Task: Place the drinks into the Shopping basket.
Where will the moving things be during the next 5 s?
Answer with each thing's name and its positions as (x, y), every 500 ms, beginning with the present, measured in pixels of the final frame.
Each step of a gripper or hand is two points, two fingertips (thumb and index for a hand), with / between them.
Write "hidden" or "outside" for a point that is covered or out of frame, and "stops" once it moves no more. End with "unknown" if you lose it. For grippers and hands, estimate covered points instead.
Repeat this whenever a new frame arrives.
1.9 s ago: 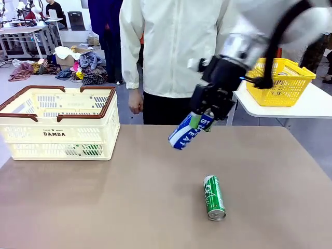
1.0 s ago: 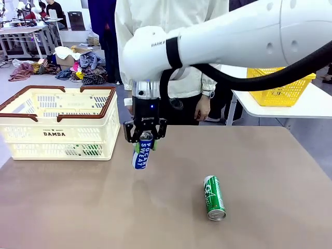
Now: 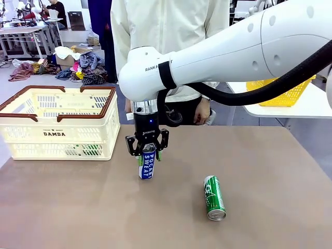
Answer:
robot's left gripper: outside outside outside outside outside outside (61, 87)/(54, 96) (130, 141)/(113, 130) (122, 136)/(105, 127) (152, 146)/(123, 142) (155, 146)/(126, 145)
robot's right gripper: (158, 161)/(141, 165) (163, 142)/(137, 143) (237, 120)/(221, 100) (323, 159)/(328, 129) (321, 164)/(328, 136) (325, 164)/outside stops

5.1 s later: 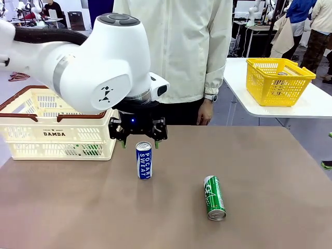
blue Pocari Sweat can: (144, 160) (144, 160) (144, 160) (145, 161) (145, 161) (145, 158) (144, 150) (104, 66) (75, 74) (72, 92) (71, 88)
hand on the right: (197, 124)/(201, 126) (197, 124)/(201, 126) (197, 124)/(201, 126) (197, 124)/(201, 126) (197, 124)/(200, 126) (196, 124)/(200, 126) (196, 123)/(200, 126) (196, 120)/(200, 123) (193, 118)/(197, 120) (192, 117)/(196, 119) (191, 116)/(195, 117)
robot's left gripper: (156, 146)/(127, 145) (159, 149)/(132, 148) (159, 154)/(133, 153) (162, 155)/(138, 154) (161, 154)/(137, 154) (156, 157)/(141, 157) (153, 146)/(138, 146) (111, 60)/(93, 59) (81, 71)/(65, 71) (80, 87)/(65, 89) (80, 82)/(65, 84)

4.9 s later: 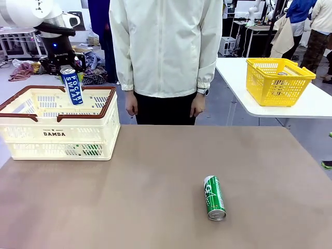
blue Pocari Sweat can: (72, 86) (69, 98) (66, 108) (66, 114) (67, 120) (68, 127) stops
hand on the left: (136, 113)/(133, 115) (138, 113)/(134, 115) (139, 113)/(135, 115) (140, 114)/(136, 116) (140, 114)/(136, 116) (140, 115)/(136, 117) (140, 117)/(136, 119) (140, 118)/(136, 120) (141, 120)/(137, 122) (142, 121)/(138, 122) (144, 122)/(140, 124)
hand on the right: (190, 116)/(195, 117) (193, 116)/(197, 117) (195, 116)/(198, 118) (195, 116)/(199, 118) (195, 117)/(199, 118) (196, 117)/(199, 119) (196, 119)/(200, 121) (196, 121)/(201, 123) (198, 122)/(202, 123) (199, 121)/(203, 122) (201, 119)/(205, 120)
robot's left gripper: (80, 81)/(65, 83) (84, 97)/(71, 97) (73, 105)/(61, 104) (73, 110)/(61, 109) (74, 116)/(62, 115) (77, 113)/(58, 111) (67, 86)/(49, 89) (13, 42)/(5, 68) outside outside outside

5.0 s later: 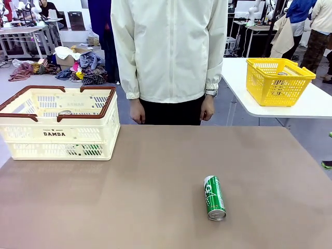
blue Pocari Sweat can: (280, 85) (280, 85) (280, 85) (278, 84) (288, 52) (206, 115) (125, 162) (119, 165) stops
hand on the left: (144, 122)/(140, 124) (157, 123)/(153, 126) (165, 123)/(161, 127) (157, 123)/(153, 126) (141, 122)/(137, 124) (134, 116)/(131, 118) (132, 106)/(129, 107) (131, 109)/(128, 110) (137, 111)/(133, 113) (146, 113)/(142, 115) outside
hand on the right: (201, 119)/(205, 120) (240, 76)/(247, 74) (268, 72)/(279, 75) (272, 79)/(281, 77) (283, 51)/(296, 43) (199, 105)/(215, 112) (123, 160)/(133, 162) (147, 133)/(154, 138) (176, 122)/(181, 127) (209, 122)/(212, 125) (213, 123)/(216, 125)
robot's left gripper: outside outside outside (8, 45)/(1, 78) (113, 82)/(84, 103) (126, 112)/(97, 127) (94, 123)/(67, 129) outside outside (0, 78)/outside (149, 132)/(115, 140)

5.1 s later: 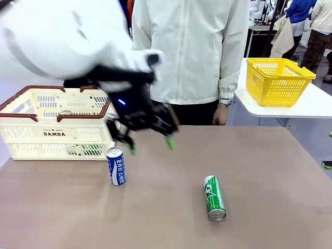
green soda can: (214, 198) (214, 198) (214, 198) (214, 198) (219, 198) (222, 198) (220, 197) (220, 193) (196, 159) (125, 110) (62, 84)
hand on the left: outside outside outside outside outside outside outside outside (131, 114)/(127, 116) (136, 117)/(132, 119) (136, 119)/(133, 120)
hand on the right: (214, 123)/(217, 126) (209, 120)/(212, 123) outside outside outside (197, 115)/(201, 118) (199, 114)/(203, 117) (200, 114)/(203, 116) outside (198, 121)/(201, 123) (197, 121)/(201, 123)
robot's left gripper: (166, 144)/(132, 149) (216, 167)/(184, 175) (234, 192)/(202, 193) (242, 204)/(211, 201) (234, 202)/(206, 199) (235, 204)/(207, 200) (230, 203)/(212, 200) (230, 202)/(213, 200) (215, 170)/(197, 168) (137, 109)/(121, 107) (52, 87)/(36, 92)

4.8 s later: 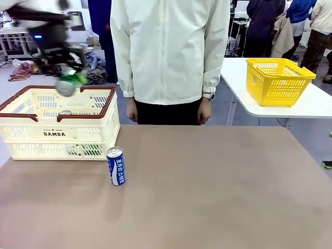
green soda can: (70, 81) (51, 87) (38, 93) (36, 101) (34, 109) (38, 115) (46, 126) (56, 142) stops
hand on the left: (137, 120)/(133, 122) (136, 117)/(132, 118) (133, 114)/(130, 116) (129, 113)/(125, 115) (125, 113)/(121, 115) (125, 115)/(121, 117) (125, 116)/(121, 118) (126, 117)/(121, 118) (126, 117)/(122, 119) stops
hand on the right: (198, 122)/(202, 124) (196, 119)/(200, 121) (193, 118)/(196, 120) (188, 118)/(192, 120) (183, 118)/(187, 120) (183, 119)/(186, 121) (183, 119)/(186, 122) (183, 120)/(187, 122) (184, 121)/(188, 123) stops
robot's left gripper: (78, 83)/(63, 86) (49, 94)/(33, 100) (53, 92)/(37, 97) (50, 92)/(37, 94) (45, 110)/(33, 111) (48, 117)/(35, 118) (51, 120)/(37, 121) (53, 116)/(32, 116) (51, 93)/(31, 98) (27, 77)/(26, 93) (14, 84)/(20, 104)

